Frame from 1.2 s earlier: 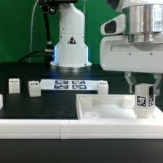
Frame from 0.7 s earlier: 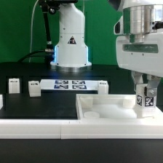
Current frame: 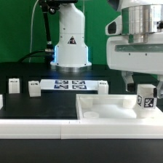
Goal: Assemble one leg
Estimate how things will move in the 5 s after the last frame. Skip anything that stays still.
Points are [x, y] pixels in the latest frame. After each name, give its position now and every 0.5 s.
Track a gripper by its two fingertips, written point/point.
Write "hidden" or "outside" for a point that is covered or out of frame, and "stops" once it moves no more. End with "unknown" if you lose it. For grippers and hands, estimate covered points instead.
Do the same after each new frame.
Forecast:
gripper: [134, 92]/[157, 96] [132, 92]/outside [132, 94]/outside [140, 95]/[155, 95] [140, 94]/[155, 96] [139, 94]/[151, 97] [140, 93]/[147, 97] [138, 92]/[149, 98] [134, 92]/[159, 100] [129, 94]/[161, 98] [131, 94]/outside

